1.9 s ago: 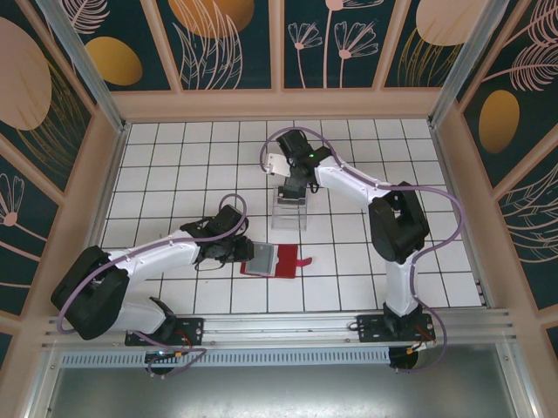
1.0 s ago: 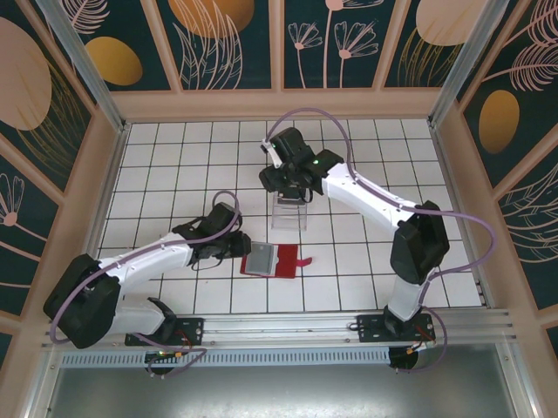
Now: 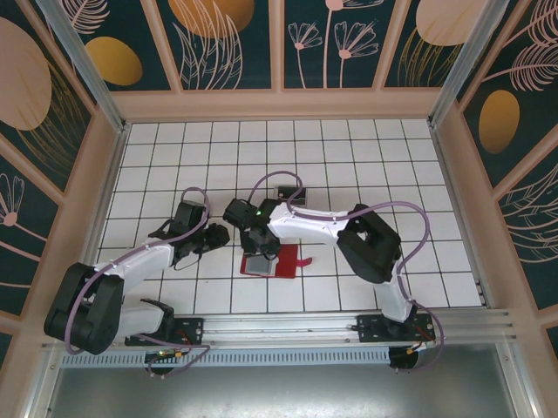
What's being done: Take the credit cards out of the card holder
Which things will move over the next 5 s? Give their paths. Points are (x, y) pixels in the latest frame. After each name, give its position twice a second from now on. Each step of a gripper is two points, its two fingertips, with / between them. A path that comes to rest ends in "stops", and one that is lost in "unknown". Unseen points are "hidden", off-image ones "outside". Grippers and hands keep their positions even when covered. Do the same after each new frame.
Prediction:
robot's left gripper: (221, 238)/(227, 236) (221, 238)/(227, 236) (224, 236)/(229, 234) (240, 250)/(245, 248) (246, 257)/(251, 256) (244, 256)/(250, 255) (241, 254)/(246, 253) (245, 249)/(250, 248) (250, 254)/(255, 254) (256, 251)/(260, 250) (276, 257)/(280, 257)
robot's right gripper: (253, 252)/(265, 251) (258, 255)/(265, 254) (260, 253)/(261, 253) (261, 249)/(261, 249) (261, 251)/(262, 251) (261, 252)/(261, 252) (262, 255)/(262, 255) (262, 254)/(263, 254) (262, 253)/(263, 253) (269, 241)/(275, 243) (292, 232)/(299, 234)

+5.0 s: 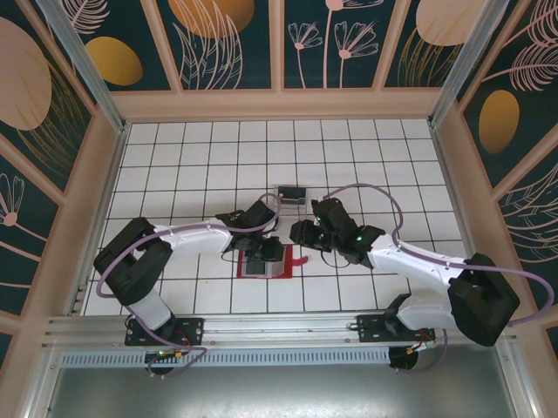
robot's left gripper: (276, 257)/(281, 257) (281, 253)/(286, 253) (254, 247)/(258, 246) (242, 256)/(247, 255) stops
robot's right gripper: (292, 232)/(299, 234) (292, 234)/(299, 236) (268, 243)/(274, 245) (263, 255)/(268, 256) (265, 257)/(267, 258) stops

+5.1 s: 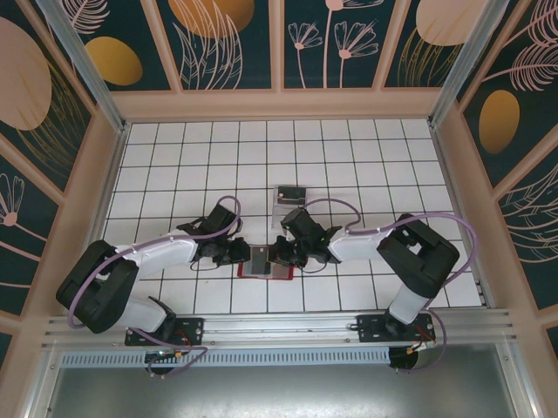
black credit card: (261, 260) (268, 258) (278, 239) (282, 208) (285, 189) (289, 189) (291, 190) (291, 191) (291, 192) (291, 192) hidden
robot's left gripper: (243, 257)/(248, 257) (242, 257)/(247, 257) (240, 254)/(247, 252) (240, 248)/(247, 247) (240, 247)/(247, 246) (241, 246)/(247, 245) (241, 246)/(247, 245) (241, 246)/(247, 245) (240, 245)/(246, 245) (240, 240)/(246, 239) (222, 227)/(228, 225)
robot's right gripper: (270, 258)/(271, 259) (276, 255)/(277, 255) (285, 246)/(285, 247) (287, 199)/(288, 199) (291, 188)/(292, 188) (292, 181)/(292, 181) (294, 189)/(295, 189) (295, 191)/(295, 183) (292, 175)/(295, 166) (274, 194)/(280, 190) (262, 238)/(269, 235)

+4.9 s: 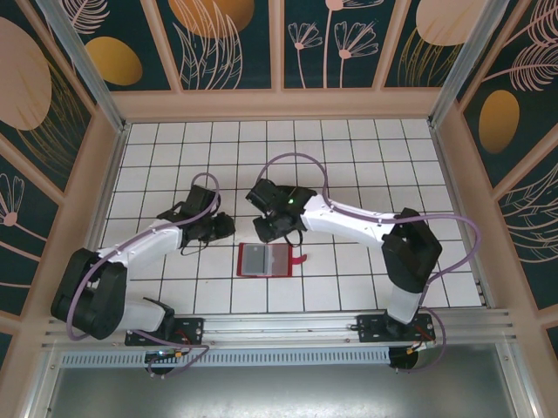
robot's left gripper: (226, 230)/(232, 228) (212, 221)/(218, 219) (209, 225)/(215, 222) (210, 225)/(216, 222) (213, 225)/(218, 223) (222, 233)/(228, 231) (230, 240)/(236, 238) (244, 251)/(249, 250) (265, 254)/(270, 254) (283, 260)/(288, 261) (281, 249)/(287, 250)
robot's right gripper: (264, 233)/(271, 230) (252, 248)/(260, 245) (243, 254)/(256, 249) (248, 256)/(257, 252) (249, 253)/(249, 253) (244, 248)/(244, 248) (253, 251)/(253, 251) (259, 249)/(261, 250) (281, 235)/(288, 237) (289, 232)/(295, 235) (287, 226)/(293, 228)

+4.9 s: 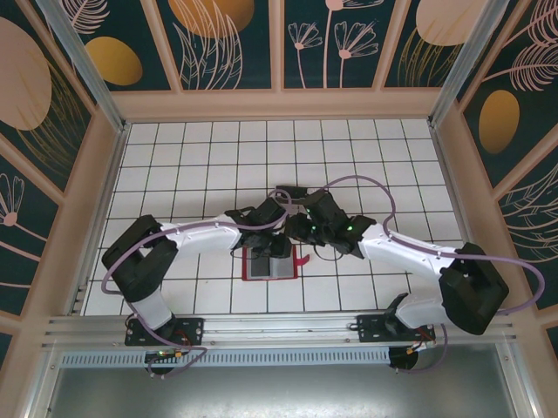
robot's left gripper: (282, 252)/(288, 253) (272, 240)/(277, 240) (248, 241)/(254, 241) (246, 252)/(251, 252) stops
robot's right gripper: (288, 229)/(294, 231) (283, 224)/(290, 226) (264, 240)/(271, 241) (263, 255)/(267, 256) (270, 257)/(274, 258) (267, 257)/(271, 258) (268, 259)/(272, 261) stops

